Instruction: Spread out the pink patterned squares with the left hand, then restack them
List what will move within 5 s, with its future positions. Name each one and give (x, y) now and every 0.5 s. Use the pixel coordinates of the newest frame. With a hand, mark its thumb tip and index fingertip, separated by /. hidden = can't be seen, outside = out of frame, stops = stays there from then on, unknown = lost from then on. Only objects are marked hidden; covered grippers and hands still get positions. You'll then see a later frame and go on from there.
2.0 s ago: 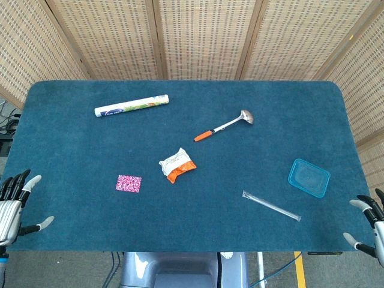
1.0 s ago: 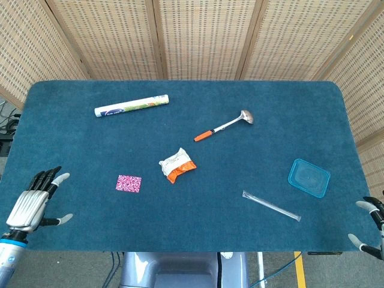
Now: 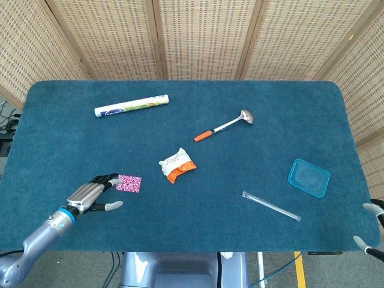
pink patterned square: (128, 184) (128, 184) (128, 179) (126, 172) (126, 172) (126, 172) (124, 169) (117, 165) stops
left robot hand: (122, 203)/(122, 181) (138, 209)/(138, 189) (141, 205)/(140, 186) (141, 196)/(139, 178) (141, 187)/(137, 170) (141, 195)/(139, 178) (140, 193)/(137, 175) (134, 188)/(130, 171) (125, 185)/(119, 167) (127, 187)/(122, 170) (133, 204)/(131, 183)
right robot hand: (354, 237)/(363, 205) (354, 236)/(364, 204) (356, 237)/(367, 205) (359, 238)/(370, 206) (362, 239)/(373, 208) (362, 239)/(373, 207) (362, 239)/(373, 208) (362, 239)/(374, 208) (361, 239)/(373, 206) (363, 239)/(374, 208) (366, 241)/(378, 209)

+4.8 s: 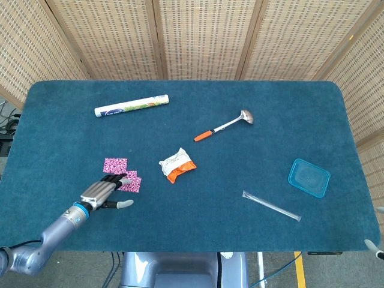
pink patterned square: (125, 179) (125, 179) (120, 182) (115, 185) (110, 187) (110, 187) (106, 188) (98, 189) (95, 190) stops
pink patterned square: (128, 184) (128, 184) (126, 186) (124, 188) stops
left robot hand: (133, 202)/(131, 182) (134, 206)/(132, 186) (129, 211)/(127, 190) (124, 215)/(121, 194) (117, 217)/(115, 195) (115, 212)/(112, 191) (111, 211)/(107, 191) (104, 212)/(100, 193) (99, 211)/(97, 184) (96, 205)/(102, 173) (99, 197)/(113, 171)

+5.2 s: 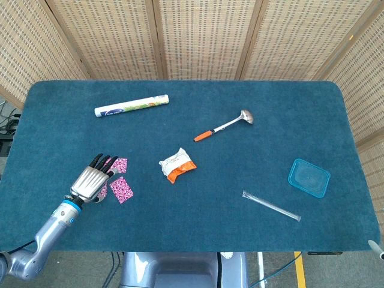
left robot hand: (103, 196)/(118, 171) (110, 198)/(125, 174) (116, 198)/(130, 175) (118, 198)/(132, 176) (120, 198)/(134, 175) (125, 196)/(137, 174) (125, 198)/(135, 177) (125, 196)/(135, 176) (125, 196)/(134, 177) stops
right robot hand: (368, 241)/(383, 210) (370, 241)/(383, 211) (371, 242)/(383, 212) (374, 243)/(383, 214) (375, 244)/(383, 215) (377, 245)/(383, 216) (378, 245)/(383, 217) stops

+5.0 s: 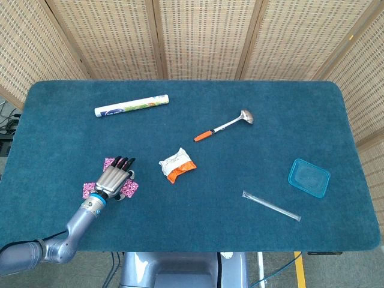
pink patterned square: (127, 187) (127, 187) (127, 187) (123, 183) (116, 173) (115, 166) stops
left robot hand: (124, 196)/(132, 178) (124, 196)/(131, 179) (124, 196)/(131, 179) (122, 191)/(128, 175) (116, 182)/(121, 166) (115, 175)/(119, 158) (117, 174)/(120, 157) (114, 176)/(117, 157) (101, 185)/(105, 165) (92, 196)/(95, 176) (93, 198)/(96, 180)
right robot hand: (381, 247)/(383, 218) (382, 247)/(383, 218) (382, 247)/(383, 218) (381, 247)/(383, 218) (380, 246)/(383, 217) (380, 247)/(383, 217) (382, 247)/(383, 218) (381, 246)/(383, 217) (376, 243)/(383, 214) (372, 241)/(383, 211) (369, 241)/(383, 210)

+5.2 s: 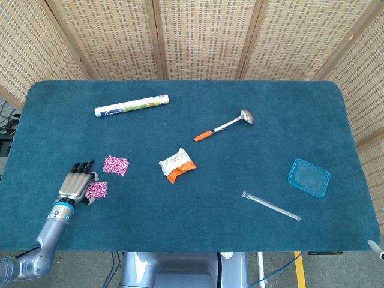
pink patterned square: (95, 190) (95, 190) (95, 190) (95, 190) (96, 190) (98, 183) (104, 169) (112, 165) stops
left robot hand: (94, 198)/(97, 181) (95, 198)/(98, 181) (96, 199)/(98, 181) (96, 198)/(99, 182) (97, 198)/(100, 181) (99, 191)/(102, 174) (103, 177)/(106, 161) (112, 173)/(117, 150) (108, 175)/(113, 145) (88, 185)/(89, 149) (64, 203)/(59, 165)
right robot hand: (368, 241)/(382, 210) (366, 242)/(379, 211) (364, 242)/(377, 211) (366, 243)/(379, 211) (368, 243)/(382, 212) (368, 243)/(381, 211) (366, 242)/(378, 210) (366, 242)/(379, 210) (364, 241)/(375, 209) (359, 239)/(369, 207) (354, 237)/(362, 205)

